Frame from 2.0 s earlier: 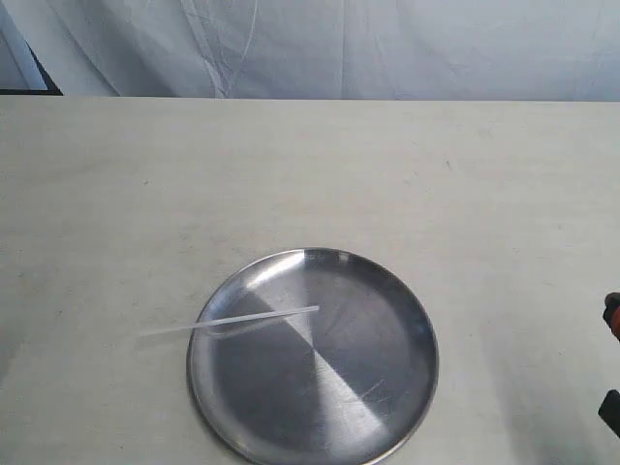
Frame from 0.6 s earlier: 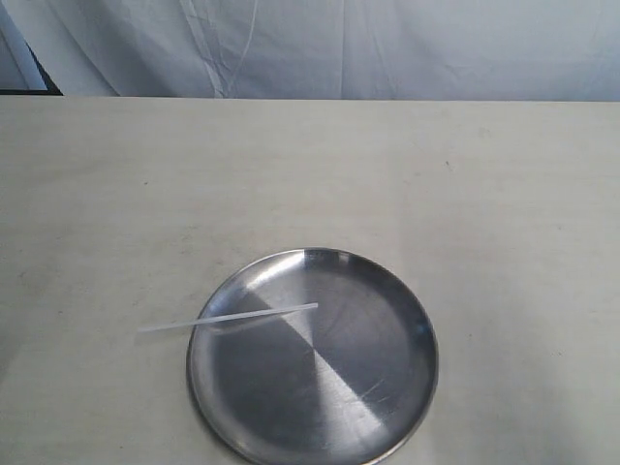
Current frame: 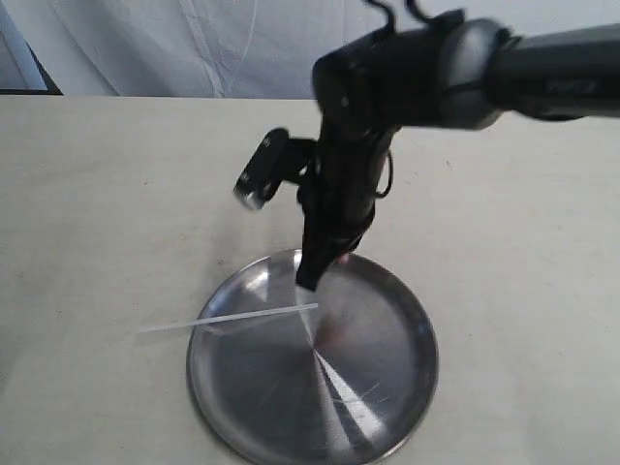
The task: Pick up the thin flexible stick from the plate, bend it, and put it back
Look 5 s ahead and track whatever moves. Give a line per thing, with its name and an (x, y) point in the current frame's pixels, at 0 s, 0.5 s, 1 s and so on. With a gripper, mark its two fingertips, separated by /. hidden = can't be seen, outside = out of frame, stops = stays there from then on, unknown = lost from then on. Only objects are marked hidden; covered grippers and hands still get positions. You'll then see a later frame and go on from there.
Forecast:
thin translucent glow stick: (229, 318) (229, 318) (229, 318) (234, 317) (250, 301) (254, 248) (285, 270) (307, 281) (316, 294) (325, 292) (330, 262)
robot's left gripper: outside outside outside outside outside outside outside outside outside (57, 55)/(56, 54) (67, 52)/(67, 52)
robot's right gripper: (330, 256)/(330, 256) (274, 296)/(287, 260) (266, 339)/(283, 290) (256, 343)/(267, 308) (263, 314)/(264, 310) (260, 262)/(262, 257) (319, 344)/(322, 338) (334, 330)/(338, 324) (331, 345)/(334, 340) (332, 355)/(336, 350) (338, 326)/(342, 321)

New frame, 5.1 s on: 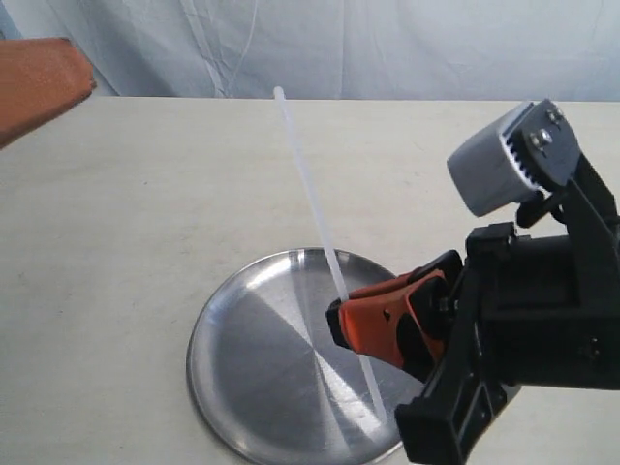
thin translucent glow stick: (330, 255) (314, 247) (272, 254) (212, 269) (191, 193) (185, 171) (187, 168) (210, 184) (272, 229) (290, 242) (288, 288)
robot's left gripper: (86, 65)/(86, 65) (196, 170)/(184, 150) (189, 150)/(189, 127) (223, 164)/(225, 162) (219, 98)/(219, 98) (216, 83)/(217, 82) (216, 83)/(217, 83) (227, 89)/(228, 89) (323, 186)/(325, 188) (345, 127)/(347, 128) (334, 232)/(336, 234)
robot's right gripper: (332, 323)/(337, 318) (311, 315)/(316, 310) (282, 312)/(286, 308) (196, 350)/(201, 345) (206, 374)/(236, 331) (215, 317)/(266, 279) (209, 332)/(231, 318) (228, 352)/(230, 349) (294, 326)/(296, 324) (271, 429)/(273, 426) (359, 329)/(361, 327)

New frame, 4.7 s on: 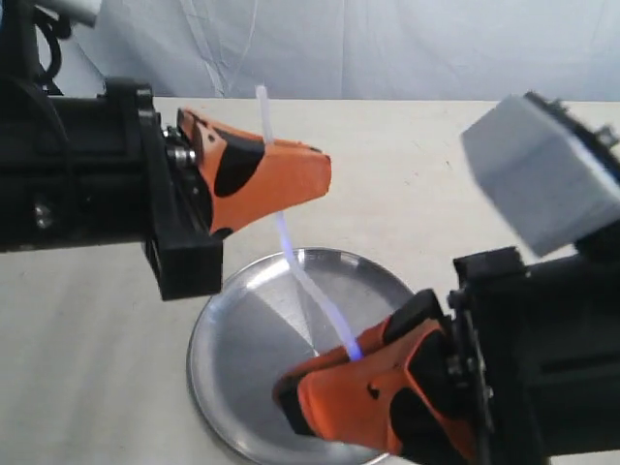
thin translucent glow stick: (289, 252) (287, 312) (249, 247) (279, 261) (307, 271) (348, 242) (323, 279) (319, 285) (334, 279) (319, 298) (303, 336)
robot's left gripper: (334, 178)/(336, 180) (364, 232)/(366, 234) (352, 148)/(354, 150) (356, 122)/(375, 136) (374, 72)/(377, 75) (387, 116)/(388, 118) (374, 148)/(376, 150) (400, 192)/(401, 195) (373, 134)/(410, 188) outside outside
robot's right gripper: (284, 393)/(286, 390) (378, 357)/(379, 355) (289, 406)/(290, 403) (360, 399)/(361, 396) (369, 422)/(370, 419) (460, 311)/(461, 309) (395, 368)/(396, 365) (411, 331)/(413, 330) (417, 341)/(418, 339) (407, 346)/(409, 345) (367, 393)/(368, 391)

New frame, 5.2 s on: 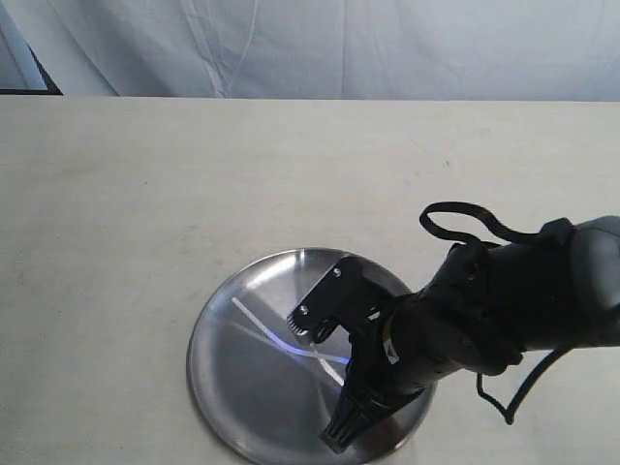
thin translucent glow stick: (302, 353) (318, 353) stops
robot's right gripper: (360, 390)/(361, 389) (346, 384)/(368, 355) (410, 312)/(411, 312) (464, 227)/(464, 227) (608, 175)/(608, 175) outside outside stops

